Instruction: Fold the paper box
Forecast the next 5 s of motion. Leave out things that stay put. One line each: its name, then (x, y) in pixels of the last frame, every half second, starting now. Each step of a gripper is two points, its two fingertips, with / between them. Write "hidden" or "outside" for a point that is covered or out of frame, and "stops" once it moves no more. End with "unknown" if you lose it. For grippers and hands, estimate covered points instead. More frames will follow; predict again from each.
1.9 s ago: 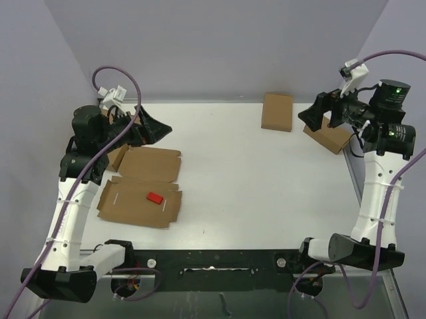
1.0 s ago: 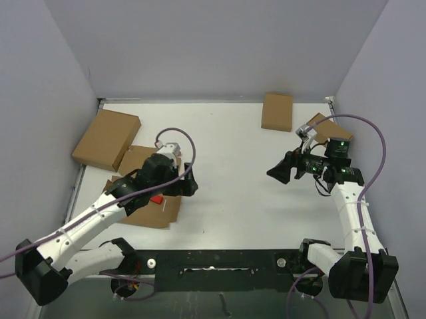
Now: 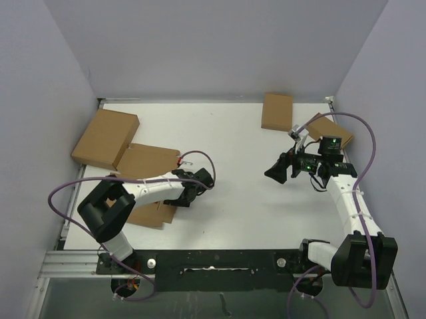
unfolded brown cardboard box: (141, 186) (141, 186) (143, 186) (180, 182) (217, 178) (223, 177) stops
small red block: (152, 197) hidden hidden hidden hidden hidden hidden (229, 191) stops
robot's left gripper: (167, 201)/(177, 202) (173, 202)/(184, 204) (172, 202)/(174, 203) (199, 203)/(201, 203) (239, 196)/(250, 201) (209, 172)/(223, 175) (201, 170)/(216, 175) (195, 188)/(210, 188) (187, 188)/(203, 188) (195, 186)/(211, 187) (197, 181)/(212, 181)
robot's right gripper: (265, 173)/(277, 161) (265, 173)/(278, 160) (265, 173)/(277, 161) (264, 171)/(277, 159) (274, 166)/(290, 158) (286, 166)/(302, 157) (284, 169)/(295, 159) (288, 166)/(303, 156) (288, 174)/(303, 165) (288, 173)/(302, 164) (284, 179)/(296, 169)

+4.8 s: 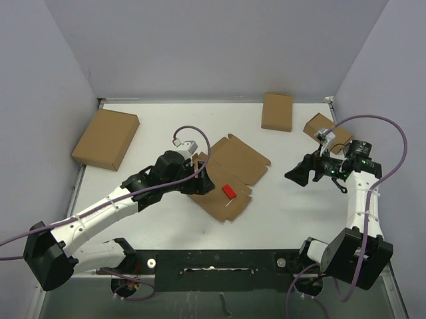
small red block: (229, 191) (229, 191) (229, 191) (229, 191) (229, 191) (229, 191) (229, 192) (235, 186) (242, 188) stops
robot's left gripper: (199, 185)/(214, 186) (197, 180)/(211, 179) (218, 189)/(234, 184) (217, 187)/(233, 183) (180, 148)/(197, 152) (180, 155)/(192, 160) (185, 163)/(189, 165) (185, 175)/(187, 175) (189, 193)/(194, 193) (174, 184)/(195, 183) (168, 192)/(187, 190)
robot's right gripper: (285, 175)/(298, 164) (282, 173)/(293, 164) (276, 169)/(287, 160) (278, 168)/(290, 159) (277, 168)/(289, 160) (278, 168)/(290, 161) (280, 169)/(291, 163) (279, 169)/(289, 163) (272, 172)/(281, 165) (253, 193)/(257, 172) (247, 200)/(249, 186)

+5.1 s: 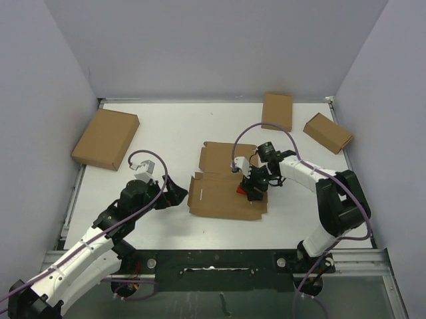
small red block: (244, 190) (253, 182) (261, 174) (284, 176) stops
robot's left gripper: (168, 194)/(187, 191) (168, 197)/(187, 192) (169, 199)/(187, 194) (172, 202)/(189, 196) (175, 193)/(191, 187) (187, 153)/(200, 149) (194, 155)/(202, 152) (200, 159)/(205, 157) (206, 158)/(206, 158) (204, 147)/(204, 147) (203, 154)/(204, 154)
robot's right gripper: (249, 199)/(251, 187) (248, 194)/(249, 189) (264, 180)/(267, 175) (287, 182)/(291, 179) (284, 182)/(295, 174) (267, 172)/(273, 161) (265, 175)/(271, 165) (265, 174)/(271, 164) (264, 174)/(270, 164) (265, 170)/(271, 159) (270, 159)/(277, 147)

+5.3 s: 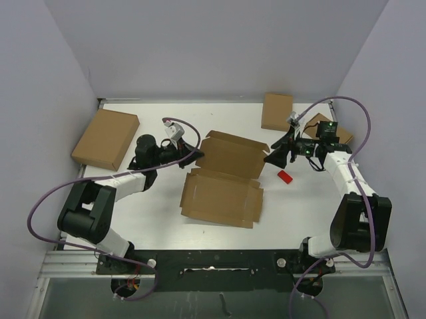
unfolded brown cardboard box: (225, 180) (226, 178) (228, 175) (229, 175) (231, 179) (229, 166) (227, 163) (225, 161) stops
robot's left gripper: (203, 152)/(204, 153) (203, 153)/(204, 154) (203, 153)/(204, 153) (183, 152)/(191, 156) (176, 179)/(182, 178) (170, 143)/(173, 146) (172, 139)/(174, 144) (183, 144)/(183, 150) (188, 151)/(188, 157) (193, 157)/(192, 162) (197, 159)/(197, 160)
robot's right gripper: (264, 159)/(271, 147) (258, 158)/(261, 150) (258, 155)/(259, 154) (267, 157)/(267, 156) (267, 159)/(268, 158) (266, 145)/(266, 144) (266, 143)/(267, 141) (264, 146)/(264, 144) stops

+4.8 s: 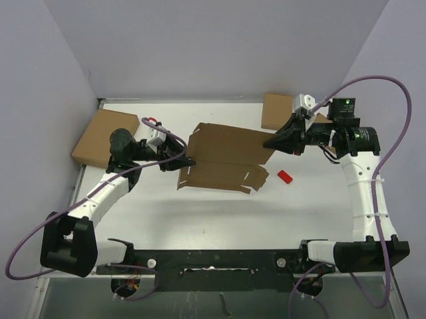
unfolded brown cardboard box: (225, 157) (224, 160) (228, 157) (234, 151) (234, 152) (232, 151) (231, 145) (229, 134) (228, 126) stops
robot's left gripper: (196, 157)/(196, 162) (196, 155)/(196, 162) (156, 153)/(168, 164) (164, 195)/(168, 192) (175, 193)/(179, 192) (177, 172)/(180, 172) (171, 165)/(174, 165) (161, 157)/(165, 158) (165, 152)/(168, 153) (170, 155)/(172, 158) (172, 158)/(174, 162)
robot's right gripper: (263, 144)/(263, 142) (263, 144)/(263, 142) (266, 142)/(266, 140) (269, 138)/(270, 137) (268, 140)/(268, 139) (268, 138)/(268, 138) (269, 135)/(269, 134) (275, 116)/(275, 115) (280, 111)/(280, 110) (282, 109)/(282, 108) (283, 108)/(283, 107)

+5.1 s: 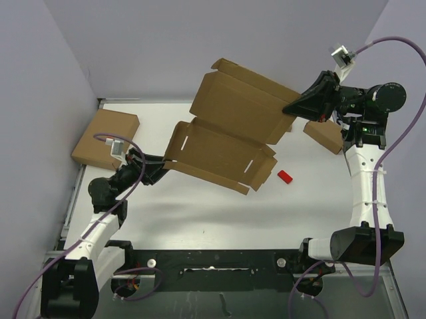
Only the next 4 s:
unfolded brown cardboard box: (231, 126) (232, 126) (232, 125) (233, 124) (234, 124) (235, 129) (233, 145) (229, 150) (230, 147)
robot's left gripper: (171, 158)/(173, 162) (168, 156)/(170, 161) (174, 160)/(175, 164) (181, 161)/(181, 165) (182, 162)/(182, 163) (156, 166)/(166, 177) (160, 178)/(165, 173) (197, 180)/(205, 174) (216, 160)/(227, 152)
robot's right gripper: (283, 108)/(283, 107) (285, 107)/(284, 106) (285, 107)/(285, 106) (285, 107)/(285, 106) (285, 107)/(285, 106) (284, 116)/(284, 115) (273, 138)/(273, 137) (267, 140)/(267, 140) (261, 142)/(261, 142)

